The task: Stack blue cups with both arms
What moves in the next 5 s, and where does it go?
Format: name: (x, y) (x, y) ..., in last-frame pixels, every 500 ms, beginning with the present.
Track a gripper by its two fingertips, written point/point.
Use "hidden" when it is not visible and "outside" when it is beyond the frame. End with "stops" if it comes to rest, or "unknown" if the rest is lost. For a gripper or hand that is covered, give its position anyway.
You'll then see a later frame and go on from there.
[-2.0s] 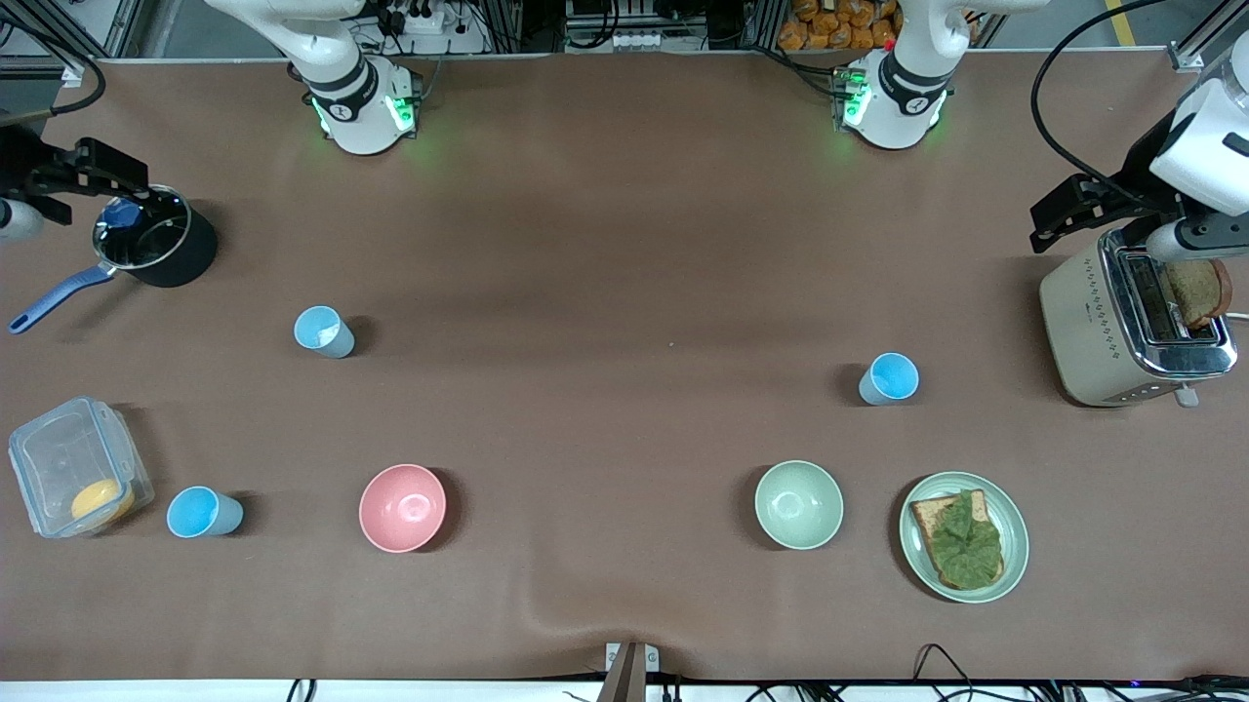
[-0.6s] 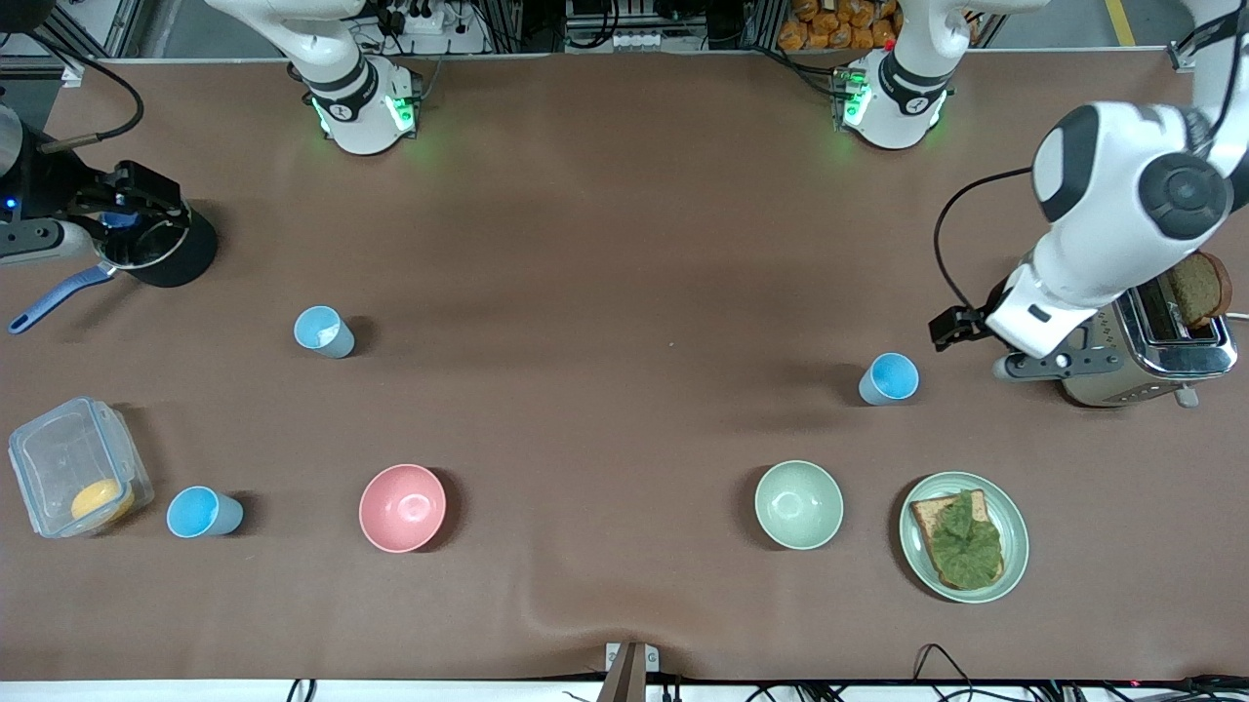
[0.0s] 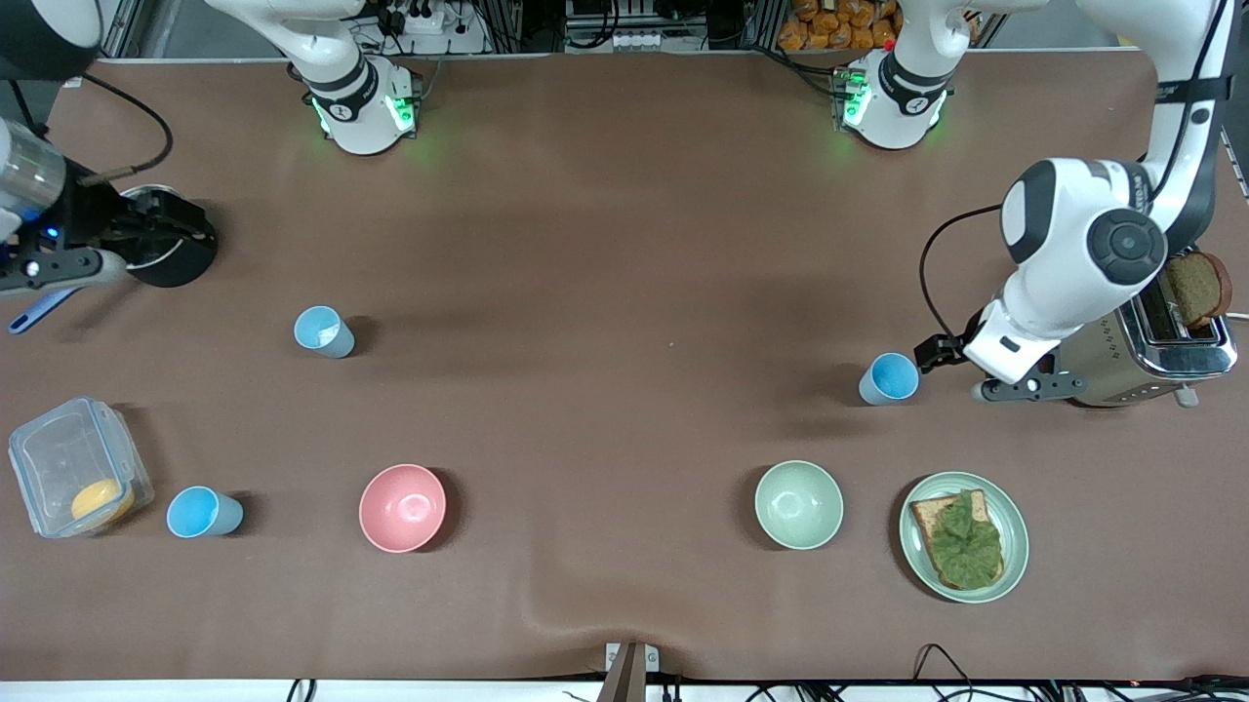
blue cup: (324, 331) (324, 331) (324, 331) (324, 331) (324, 331) (324, 331) (324, 331) (399, 320) (488, 306) (544, 300) (586, 296)
blue cup: (888, 380) (888, 380) (888, 380) (888, 381) (886, 384) (899, 383) (903, 382) (917, 368) (934, 352) (904, 342) (853, 335)
robot's left gripper: (925, 370)/(984, 364) (905, 385)/(959, 378) (897, 388)/(949, 381) (888, 387)/(928, 383) (904, 386)/(906, 386) (919, 388)/(920, 388) (924, 386)/(925, 385) (944, 366)/(946, 366) (973, 352)/(974, 352) (933, 349)/(935, 349) (880, 340)/(882, 340)
robot's right gripper: (136, 256)/(209, 243) (193, 296)/(257, 286) (215, 324)/(272, 314) (241, 351)/(293, 342) (254, 340)/(304, 331) (262, 336)/(309, 327) (296, 335)/(303, 334) (333, 342)/(335, 341) (448, 319)/(449, 319) (572, 273)/(573, 274) (588, 281)/(600, 284)

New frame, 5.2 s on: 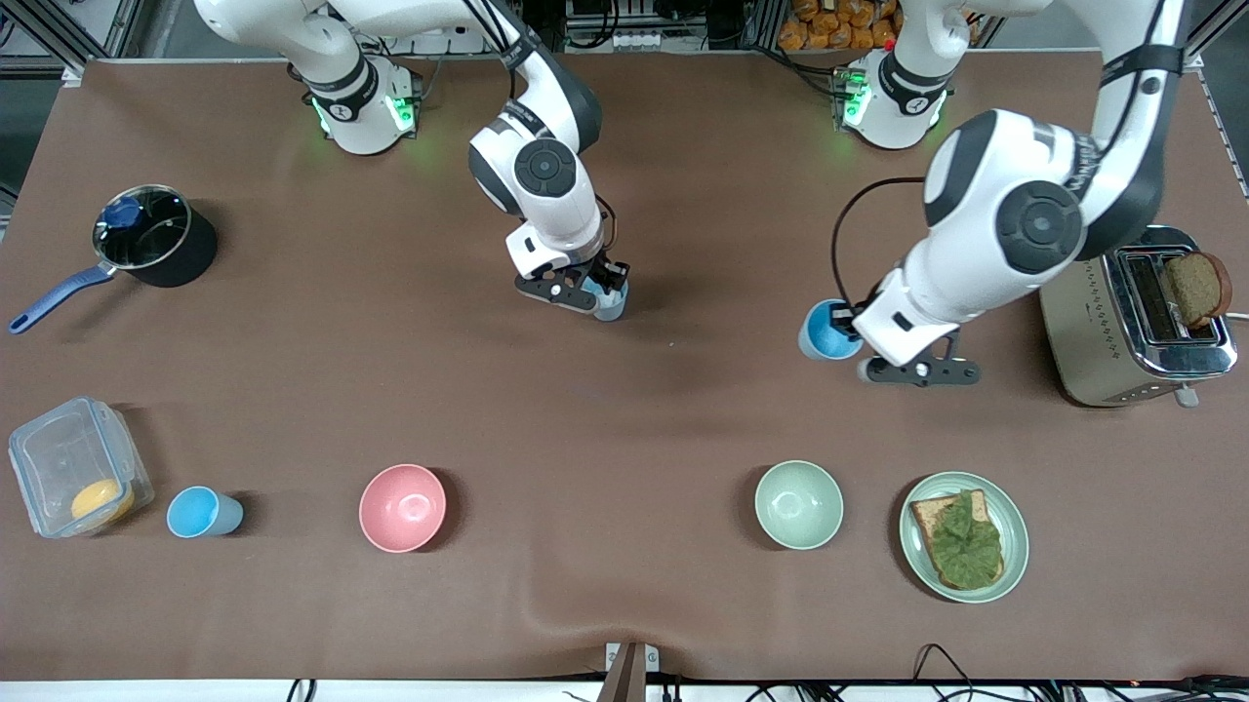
blue cup: (829, 331) (758, 313) (671, 292) (620, 287) (603, 281) stops
robot's left gripper: (850, 335)/(852, 335) (780, 315)/(782, 315) (688, 287)/(690, 287) (645, 280)/(646, 279) (625, 271)/(627, 270) (620, 275)/(622, 274) (606, 283)/(637, 273) (640, 321)/(696, 301) (767, 338)/(834, 322) (864, 327)/(936, 311) (925, 320)/(1001, 313)
robot's right gripper: (579, 280)/(607, 288) (498, 300)/(553, 313) (340, 310)/(406, 312) (197, 278)/(267, 273) (147, 264)/(224, 261) (118, 257)/(199, 256) (77, 249)/(160, 252) (69, 248)/(152, 252) (32, 248)/(116, 251) (42, 249)/(127, 250) (43, 249)/(128, 250)

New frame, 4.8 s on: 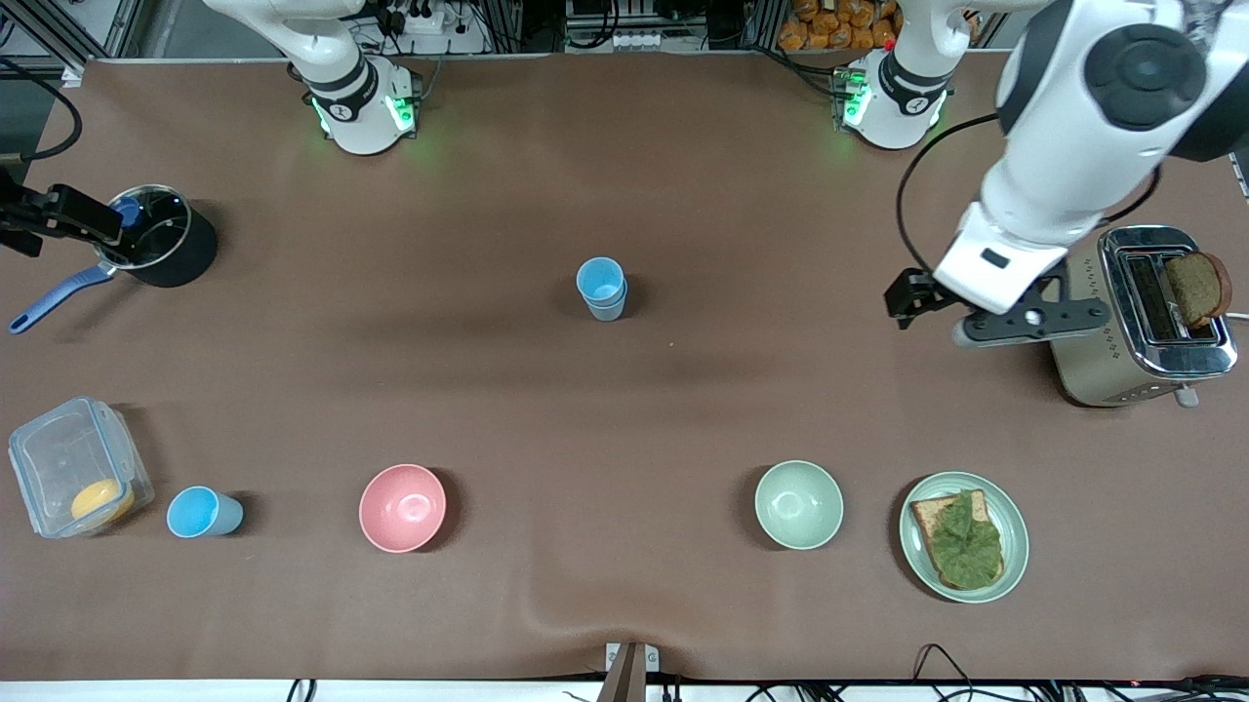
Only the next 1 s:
robot's left gripper: (905, 323)/(980, 314) (978, 302)/(1052, 295) (989, 284)/(1066, 279)

